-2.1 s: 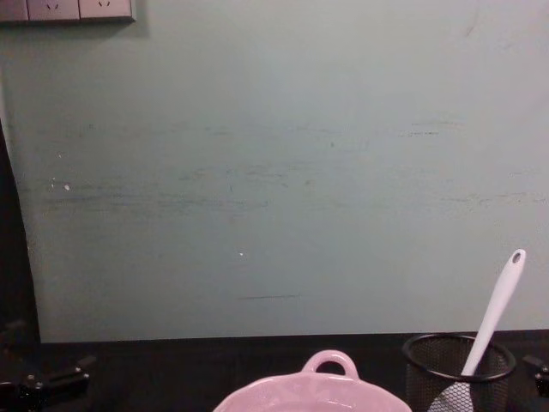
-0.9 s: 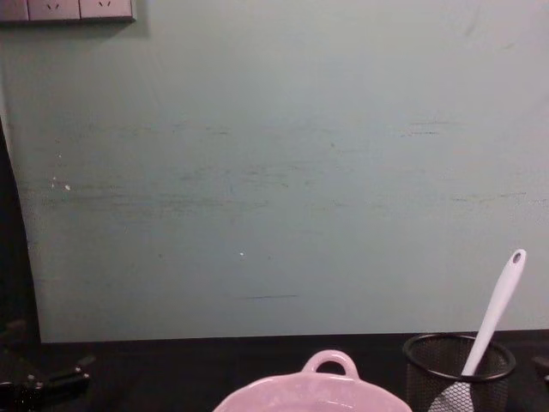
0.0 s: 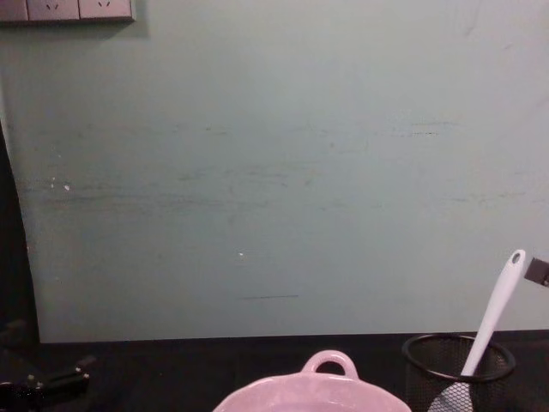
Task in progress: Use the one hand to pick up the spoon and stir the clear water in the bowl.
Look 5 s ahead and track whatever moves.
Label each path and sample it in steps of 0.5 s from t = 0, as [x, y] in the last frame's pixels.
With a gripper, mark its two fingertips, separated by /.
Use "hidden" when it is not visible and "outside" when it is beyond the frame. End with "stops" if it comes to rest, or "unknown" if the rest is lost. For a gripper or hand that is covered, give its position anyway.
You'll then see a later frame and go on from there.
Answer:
white spatula spoon: [476, 354] [476, 354] [476, 354] [477, 344] [478, 319] [468, 281] [468, 279] [470, 262] [395, 207] [336, 284] [317, 353]
robot's right gripper: [533, 270]/outside [480, 261]/[520, 294] [473, 262]/[502, 287] [485, 267]/[495, 276] [478, 225]/[485, 227] [442, 184]/[449, 183] [440, 183]/[447, 182] [443, 164]/[450, 163] [366, 109]/[373, 108] [296, 172]/[303, 171] [282, 265]/[289, 262]

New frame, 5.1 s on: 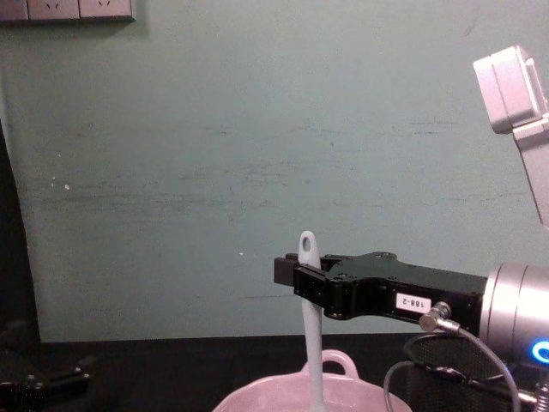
white spatula spoon: [316, 367] [284, 354] [300, 335] [343, 337] [331, 351] [309, 343] [288, 328] [338, 329] [306, 349] [282, 352] [300, 336]
robot's right gripper: [281, 268]/[288, 264] [256, 261]/[263, 258] [273, 240]/[280, 238] [323, 242]/[330, 240] [311, 255]/[319, 252] [255, 255]/[263, 253] [264, 237]/[271, 235] [314, 239]/[321, 237] [295, 261]/[302, 259] [250, 256]/[258, 254] [273, 238]/[281, 236]

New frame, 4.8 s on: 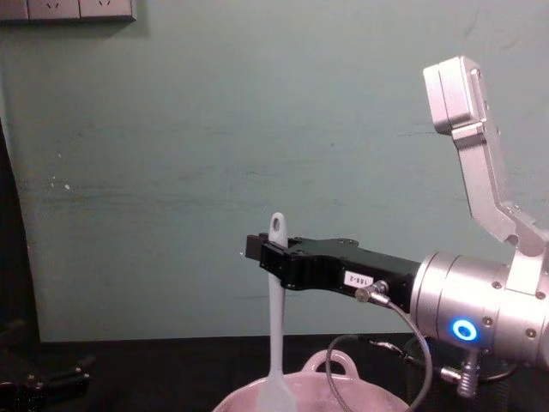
white spatula spoon: [276, 339] [335, 332] [329, 356] [274, 359] [258, 342] [306, 336] [337, 344] [295, 355] [272, 355] [278, 360] [284, 366]
robot's right gripper: [256, 243]/[263, 241] [311, 242]/[318, 240] [301, 259]/[308, 257] [250, 258]/[258, 256] [232, 248]/[240, 246] [286, 234]/[293, 232] [311, 250]/[319, 248] [259, 265]/[267, 263] [253, 249]/[261, 248] [298, 242]/[305, 240] [294, 259]/[302, 257]

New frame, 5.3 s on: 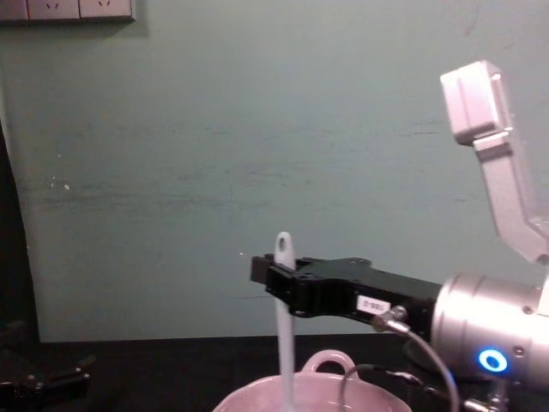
white spatula spoon: [287, 369] [287, 348] [305, 335] [323, 344] [308, 350] [311, 312] [369, 218] [462, 230] [472, 297] [470, 329] [472, 342]
robot's right gripper: [260, 266]/[268, 264] [234, 250]/[242, 247] [285, 242]/[292, 240] [306, 253]/[314, 251] [272, 259]/[280, 257] [282, 206]/[290, 205] [355, 105]/[363, 105] [454, 135]/[461, 135] [471, 208]/[477, 210] [482, 233]/[488, 237] [480, 258]/[485, 261]

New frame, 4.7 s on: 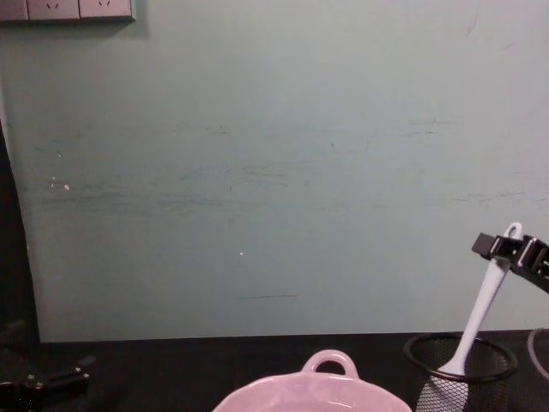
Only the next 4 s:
white spatula spoon: [470, 336] [474, 346] [477, 354] stops
robot's right gripper: [481, 244]/[487, 248] [480, 260]/[486, 263] [477, 255]/[501, 270] [491, 256]/[533, 285] outside [533, 360]/outside [524, 360]/outside stops

